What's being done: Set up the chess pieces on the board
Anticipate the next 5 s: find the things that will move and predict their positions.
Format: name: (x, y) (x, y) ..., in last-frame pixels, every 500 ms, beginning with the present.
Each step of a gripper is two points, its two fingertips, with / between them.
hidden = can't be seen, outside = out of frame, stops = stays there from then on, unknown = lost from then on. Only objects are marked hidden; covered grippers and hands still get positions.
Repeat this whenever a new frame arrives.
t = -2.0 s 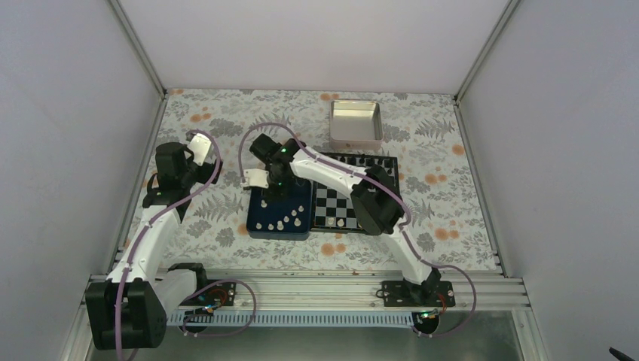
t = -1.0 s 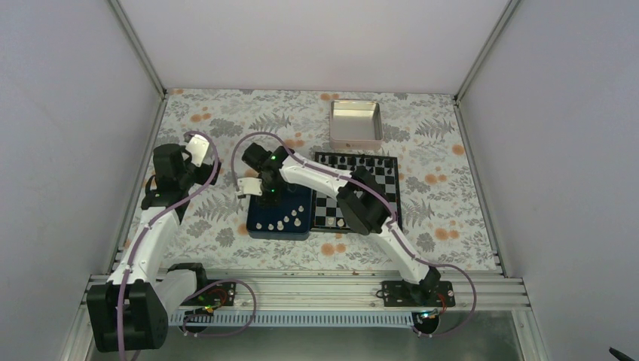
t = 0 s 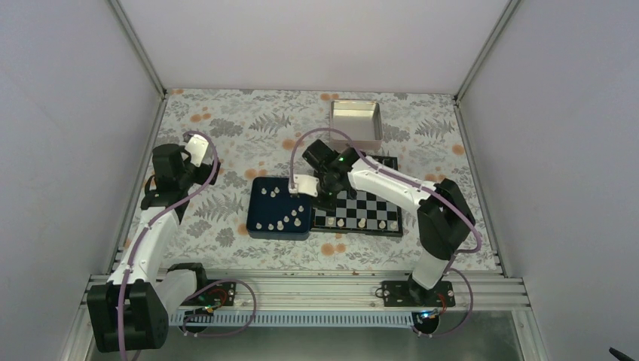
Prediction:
robot's right gripper: (313, 206)/(313, 204) (319, 220)/(319, 218) (318, 221)/(318, 219) (317, 221)/(318, 218) (319, 222)/(319, 218) (316, 217)/(317, 206) (288, 183)/(290, 171) (275, 190)/(276, 179) (276, 195)/(277, 185) (292, 210)/(292, 199) (286, 226)/(286, 215)

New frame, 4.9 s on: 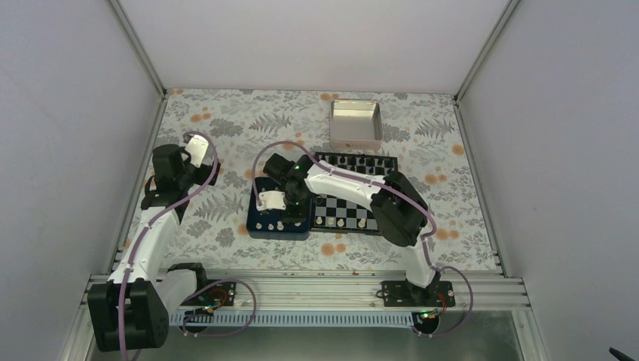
tall white chess piece: (280, 225) (280, 225) (280, 225) (284, 219) (311, 193) (345, 205) (349, 217) (351, 221) stops
robot's right gripper: (287, 225)/(286, 214) (281, 226)/(281, 215) (281, 224)/(280, 219) (281, 219)/(281, 217) (315, 187)/(315, 185) (349, 203)/(349, 201) (353, 215)/(353, 213) (353, 217)/(353, 215) (353, 217)/(354, 215) (353, 220)/(354, 216) (347, 209)/(351, 196)

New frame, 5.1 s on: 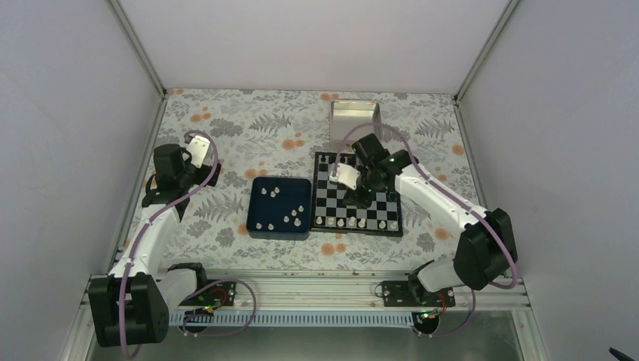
robot's right gripper: (345, 203)/(349, 190) (304, 194)/(306, 180) (293, 198)/(294, 186) (276, 196)/(277, 183) (269, 197)/(269, 185) (271, 198)/(271, 187) (273, 195)/(273, 193) (281, 193)/(281, 191) (322, 197)/(323, 195) (321, 211)/(321, 209) (320, 212)/(320, 210)

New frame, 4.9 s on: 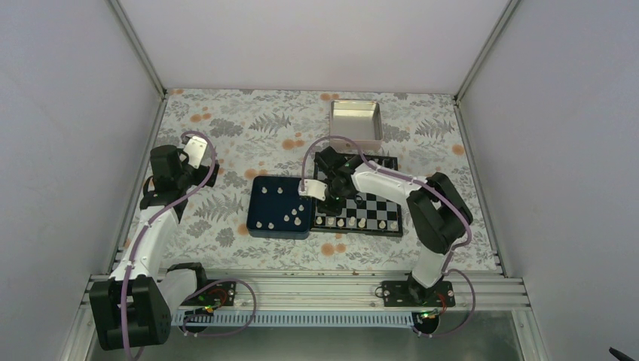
robot's right gripper: (320, 211)/(320, 210) (320, 212)/(320, 211) (319, 210)/(321, 203) (296, 175)/(298, 165) (277, 192)/(278, 183) (268, 191)/(269, 181) (263, 194)/(264, 182) (263, 193)/(263, 190) (273, 183)/(273, 181) (329, 190)/(329, 189) (331, 205)/(332, 204)

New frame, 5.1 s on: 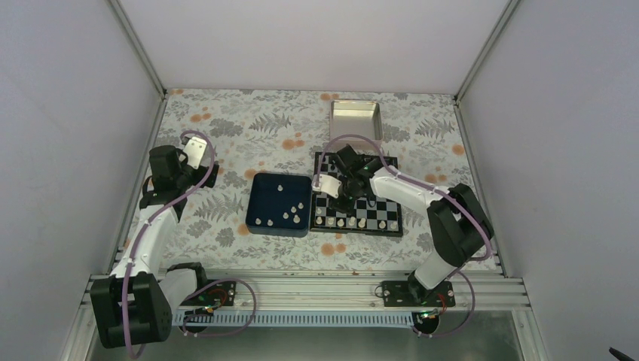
robot's right gripper: (331, 206)/(331, 204) (330, 210)/(330, 209) (330, 212)/(331, 208) (321, 192)/(324, 183) (288, 185)/(290, 173) (282, 189)/(283, 178) (280, 191)/(282, 180) (280, 193)/(281, 183) (277, 194)/(278, 186) stops

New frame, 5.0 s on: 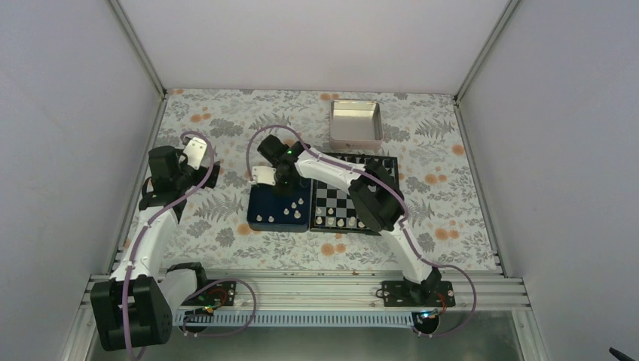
robot's right gripper: (276, 191)/(276, 189) (320, 174)/(320, 173) (345, 205)/(346, 204) (341, 208)/(342, 207) (341, 213)/(341, 211) (340, 215)/(343, 206) (323, 183)/(326, 172) (298, 200)/(299, 190) (293, 203)/(294, 193) (294, 208)/(294, 201) (293, 202)/(293, 200)

